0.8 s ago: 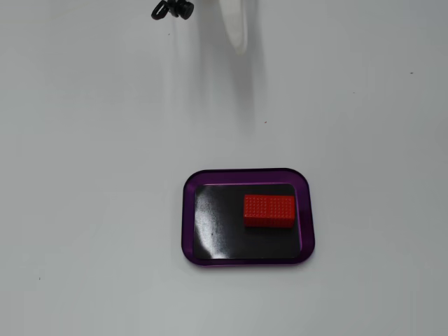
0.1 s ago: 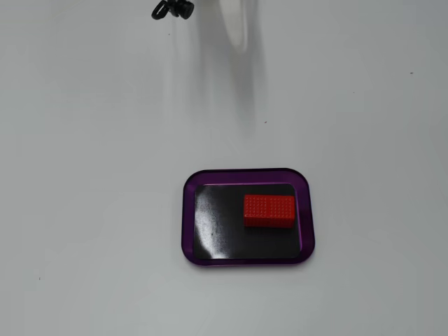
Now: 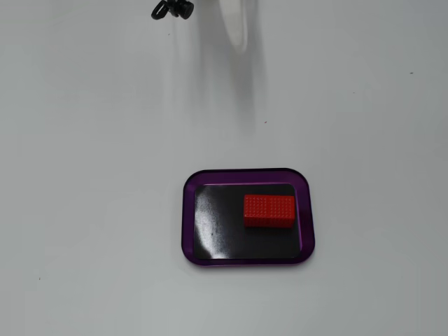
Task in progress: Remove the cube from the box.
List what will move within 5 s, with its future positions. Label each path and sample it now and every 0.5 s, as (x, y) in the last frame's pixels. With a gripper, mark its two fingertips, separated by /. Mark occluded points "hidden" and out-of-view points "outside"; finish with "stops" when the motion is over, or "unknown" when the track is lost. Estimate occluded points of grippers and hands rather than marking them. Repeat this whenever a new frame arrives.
red block: (269, 211) (269, 211) (269, 211) (269, 211) (269, 211) (269, 211) (269, 209) (266, 186) (255, 113) (245, 93) (241, 98)
white robot gripper: (238, 48)/(241, 53) (236, 43)/(238, 50) (243, 115)/(241, 102) (317, 218)/(297, 180) (278, 232)/(270, 188) (274, 236)/(268, 192) (270, 235)/(267, 195) (267, 206)/(265, 180) (256, 133)/(254, 106) (246, 109)/(243, 88) (242, 112)/(240, 93)

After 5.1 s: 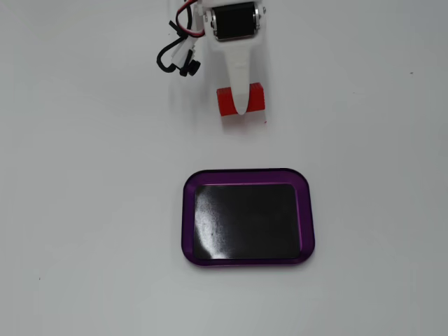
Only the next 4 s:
red block: (241, 99) (243, 107) (245, 115) stops
white robot gripper: (242, 113)/(239, 94) (242, 115)/(239, 94) (242, 116)/(239, 94) outside outside (222, 54)/(226, 60) stops

